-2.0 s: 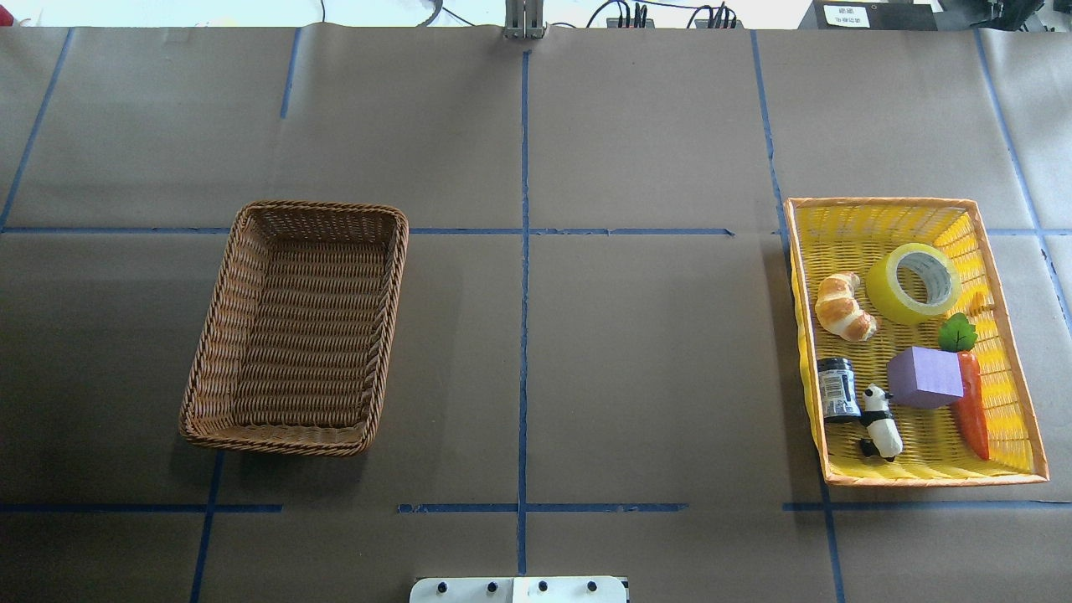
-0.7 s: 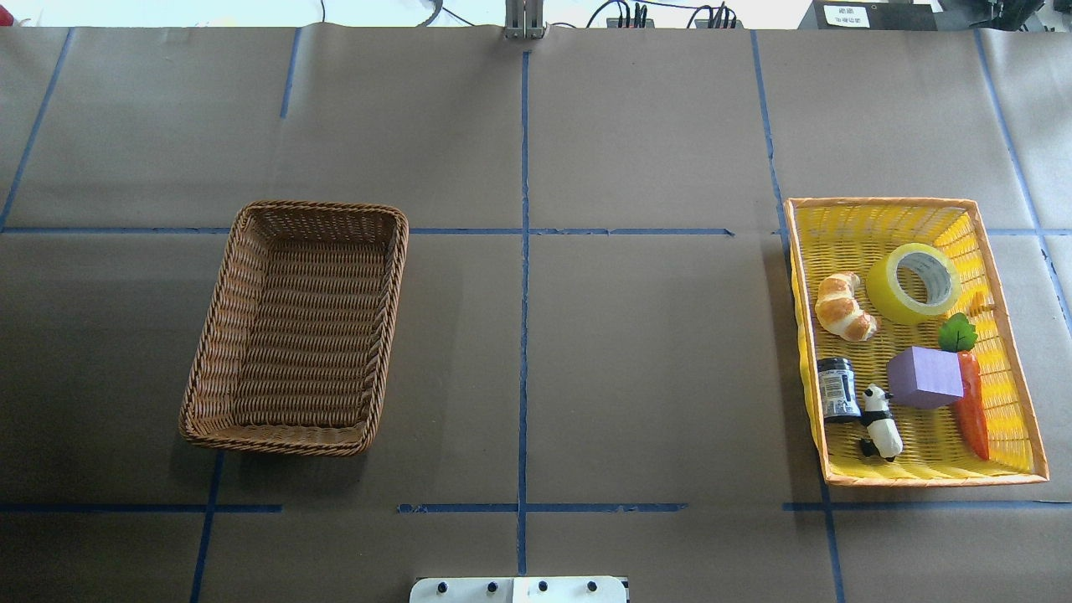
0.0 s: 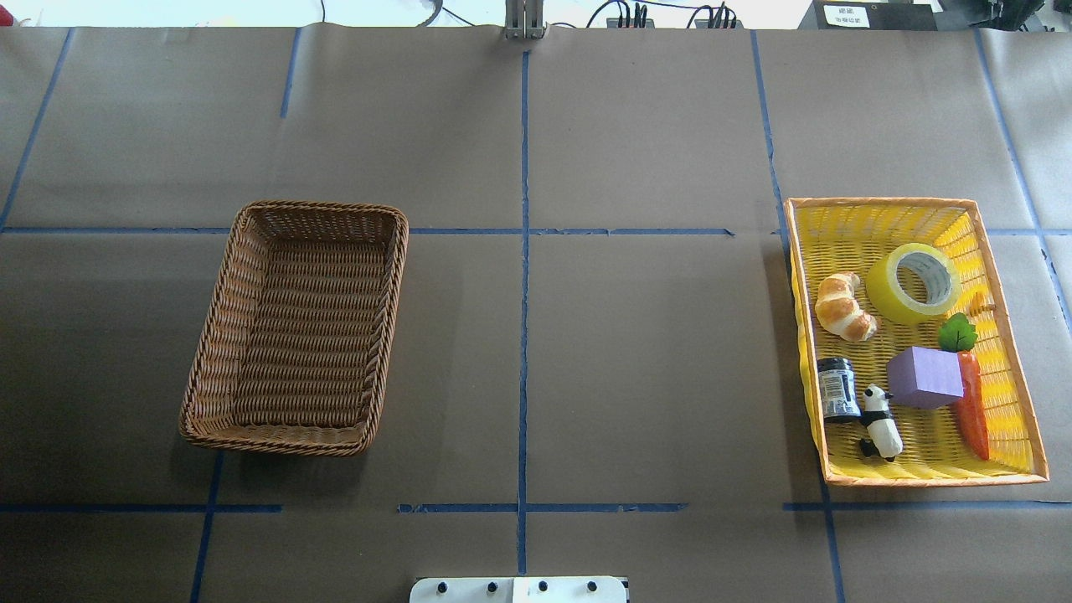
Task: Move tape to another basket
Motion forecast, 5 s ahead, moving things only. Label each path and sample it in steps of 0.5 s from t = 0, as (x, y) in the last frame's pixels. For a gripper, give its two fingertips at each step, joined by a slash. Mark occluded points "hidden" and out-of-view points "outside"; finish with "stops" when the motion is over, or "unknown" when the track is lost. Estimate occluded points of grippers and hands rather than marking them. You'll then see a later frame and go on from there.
robot's right gripper: outside outside outside (1006, 211)/outside (937, 238)/(1001, 238) (919, 255)/(981, 253) (919, 268)/(970, 266) (920, 276)/(970, 274) (917, 287)/(965, 284) (916, 289)/(959, 286) (937, 280)/(950, 279)

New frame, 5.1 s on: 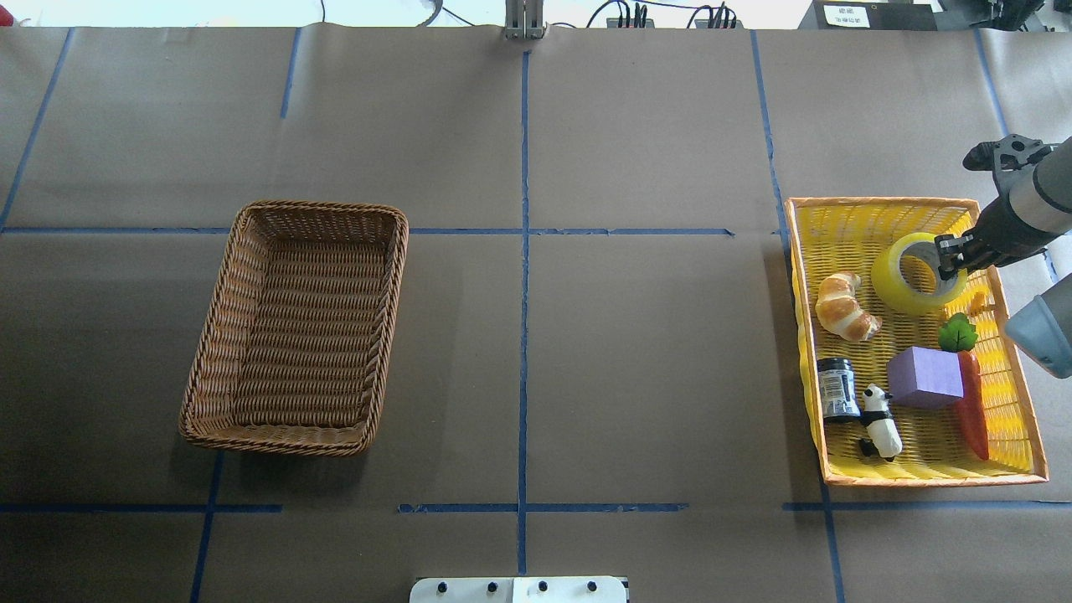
yellow tape roll: (920, 275) (938, 229) (922, 181) (832, 163) (748, 164) (668, 179) (633, 188) (597, 212) (553, 254) (508, 296) (480, 327)
robot's left gripper: outside outside outside outside outside/(35, 157) (64, 182)/(108, 155) (160, 185)/(192, 147) (253, 204)/(264, 146) (308, 198)/(305, 118) (352, 222)/(341, 138) (373, 239)/(360, 150)
robot's right gripper: (943, 273)/(956, 273) (967, 235)/(980, 235) (946, 192)/(958, 194) (854, 168)/(867, 173) (761, 176)/(773, 183) (681, 201)/(690, 209) (650, 213)/(659, 222) (617, 224)/(623, 233) (578, 249)/(584, 259) (506, 321)/(514, 330) (498, 353)/(505, 362)

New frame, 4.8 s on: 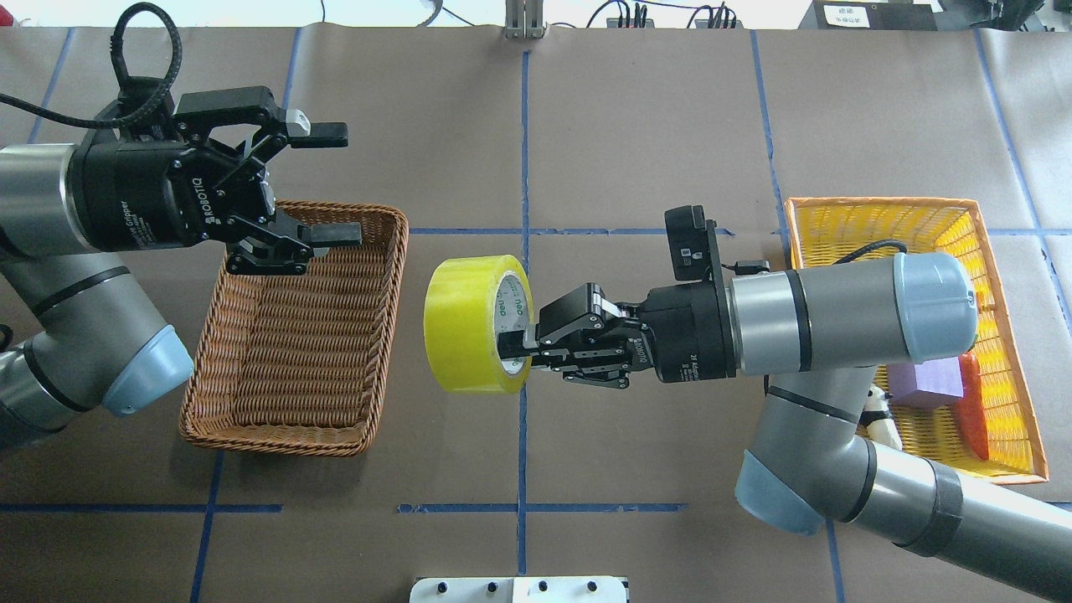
yellow tape roll: (479, 323) (483, 330) (484, 322) (484, 320) (484, 320) (482, 318) (480, 317) (474, 311) (457, 288) (440, 266) (420, 246)
robot's left gripper: (364, 231)/(351, 143) (386, 251)/(373, 162) (422, 284)/(411, 194) (461, 315)/(449, 228) (475, 306)/(463, 219) (481, 300)/(471, 225) (485, 284)/(481, 245) (484, 277)/(482, 257) (483, 277)/(481, 257) (462, 238)/(459, 217) (417, 204)/(413, 182)
robot's right gripper: (497, 346)/(505, 355) (499, 353)/(506, 362) (500, 343)/(506, 352) (500, 343)/(506, 352) (500, 343)/(506, 352) (499, 342)/(505, 352) (498, 341)/(504, 350) (492, 330)/(505, 353) (497, 314)/(521, 362) (515, 316)/(537, 362) (586, 299)/(597, 343)

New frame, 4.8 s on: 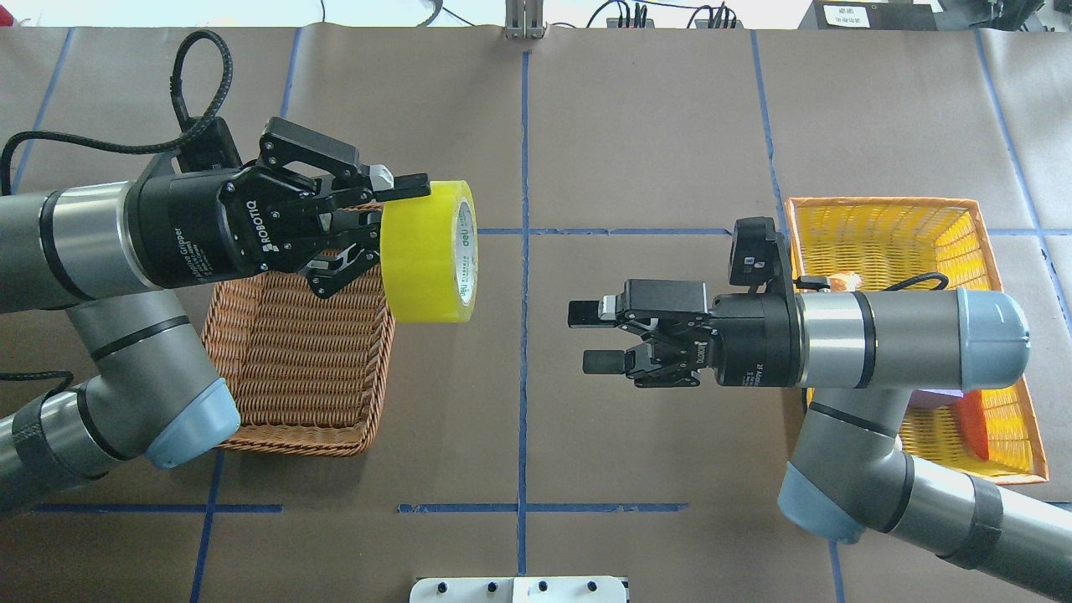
yellow tape roll: (429, 251) (404, 235) (380, 219) (344, 221) (308, 241) (288, 292) (296, 347) (303, 341) stops
robot's left gripper: (433, 210)/(428, 188) (397, 187)/(395, 167) (393, 184)/(396, 168) (370, 195)/(379, 184) (338, 220)/(351, 213) (317, 285)/(333, 283) (335, 350)/(350, 351) (338, 333)/(352, 334) (339, 329)/(353, 330) (324, 325)/(359, 327) (236, 277)/(305, 288)
robot's right gripper: (565, 314)/(580, 357) (621, 244)/(632, 288) (657, 194)/(690, 223) (708, 180)/(758, 197) (763, 192)/(829, 189) (841, 202)/(912, 180) (925, 190)/(996, 171) (960, 184)/(1032, 172) (973, 171)/(1046, 159) (980, 168)/(1054, 157) (1017, 183)/outside

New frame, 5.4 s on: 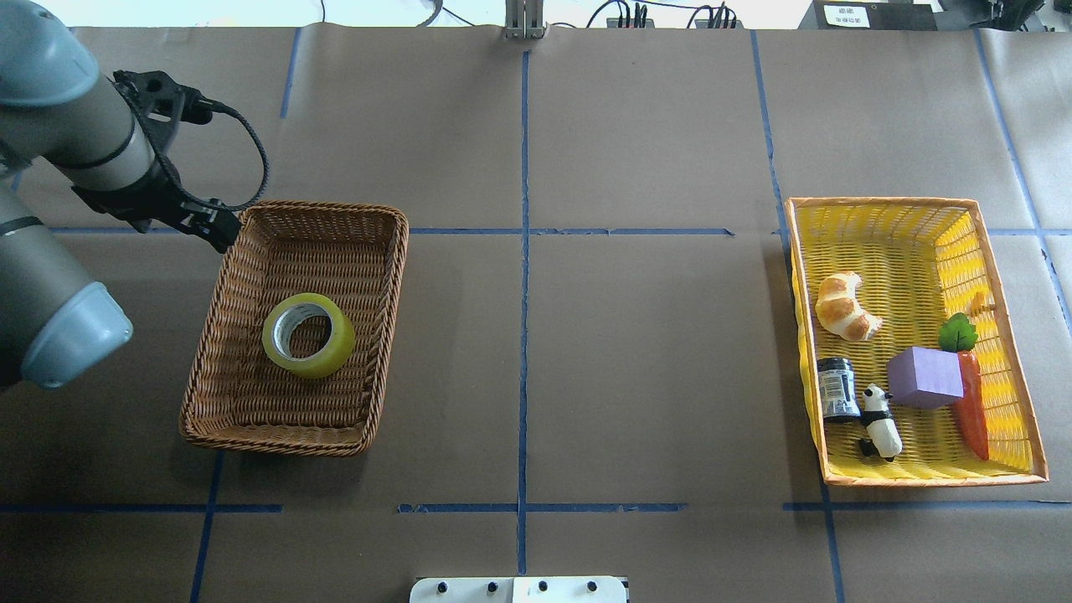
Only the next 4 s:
robot's left gripper: (153, 229)/(224, 248) outside/(28, 230) outside outside outside outside stops

